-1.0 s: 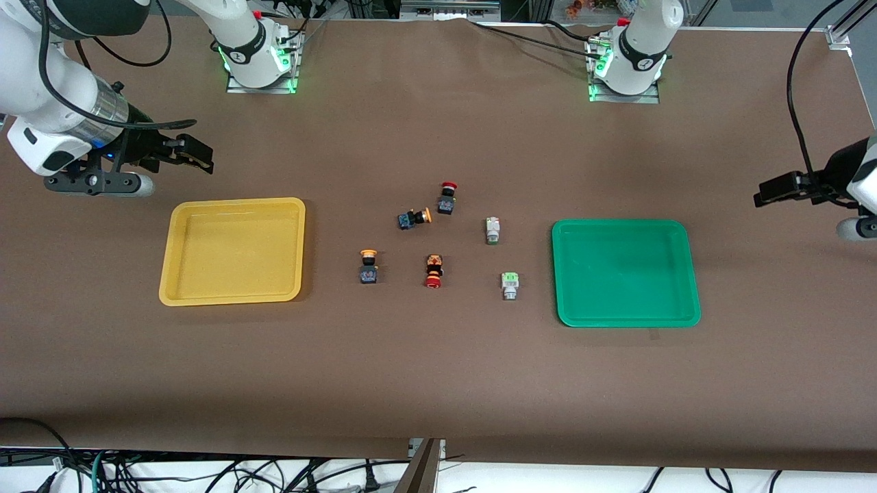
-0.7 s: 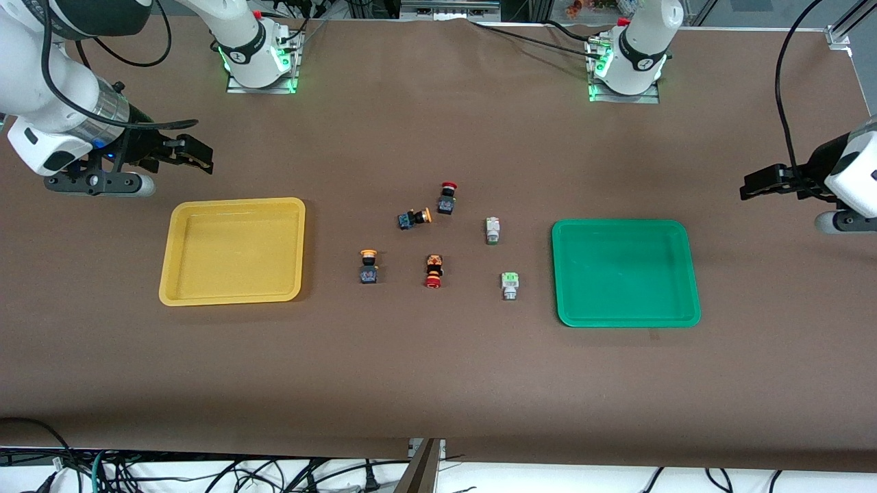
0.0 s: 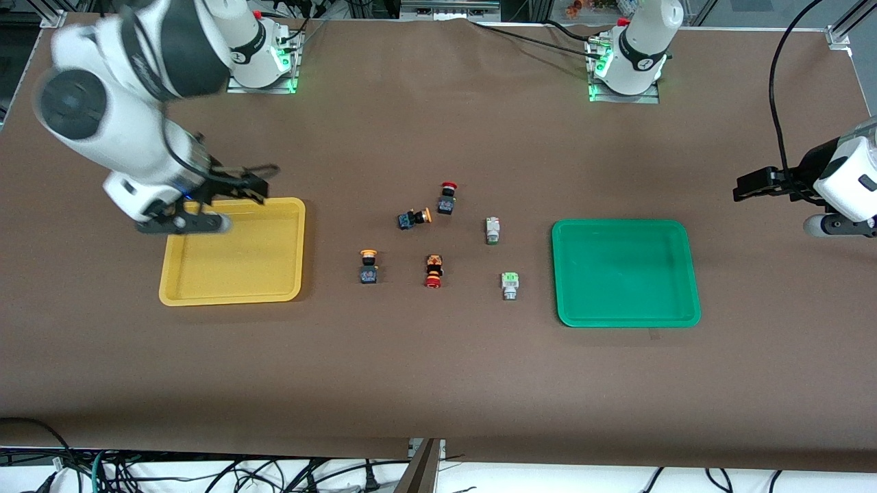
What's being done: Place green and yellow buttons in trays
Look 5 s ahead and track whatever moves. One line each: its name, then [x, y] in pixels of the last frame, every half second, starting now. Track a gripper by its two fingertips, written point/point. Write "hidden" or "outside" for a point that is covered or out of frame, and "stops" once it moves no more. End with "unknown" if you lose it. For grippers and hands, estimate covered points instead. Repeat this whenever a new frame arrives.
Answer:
yellow-capped black button: [369, 266] [369, 266] [369, 266] [369, 266] [327, 264] [272, 261] [226, 259] stops
yellow-capped black button: [414, 218] [414, 218] [414, 218] [414, 218] [414, 218] [414, 218] [414, 218] [414, 218] [414, 218] [408, 218] [327, 225]
green and white button: [492, 230] [492, 230] [492, 230] [492, 230] hidden hidden hidden hidden hidden hidden [593, 266]
robot's left gripper: [736, 196]/[787, 195] [734, 196]/[786, 195] [658, 221]/[707, 217] [561, 258]/[603, 249] [497, 254]/[533, 245] [476, 232]/[509, 224] [481, 226]/[500, 222] [511, 239]/[524, 237] [586, 260]/[599, 260] [557, 271]/[588, 271] [497, 274]/[533, 273]
robot's right gripper: [217, 205]/[264, 204] [313, 261]/[350, 266] [349, 271]/[383, 277] [361, 274]/[379, 277] [275, 272]/[293, 271] [214, 264]/[232, 261] [229, 257]/[264, 260] [336, 223]/[365, 242] [394, 204]/[415, 229] [406, 209]/[420, 226] [315, 227]/[330, 234]

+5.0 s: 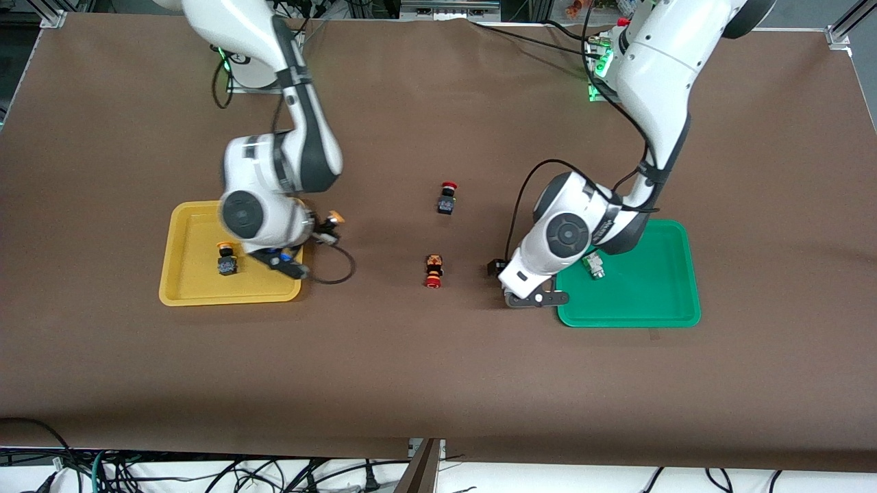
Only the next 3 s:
yellow-capped black button: [327, 225] [277, 249] stops
robot's left gripper: [497, 274]/[533, 273] [494, 283]/[522, 282] [530, 282]/[546, 282] [654, 277]/[671, 280] [642, 269]/[659, 271] [678, 260]/[723, 268] [762, 216]/[818, 220]
robot's right gripper: [315, 227]/[330, 234] [265, 246]/[281, 251] [262, 247]/[297, 256] [251, 229]/[293, 236] [191, 180]/[240, 183] [160, 160]/[208, 163] [161, 164]/[209, 166]

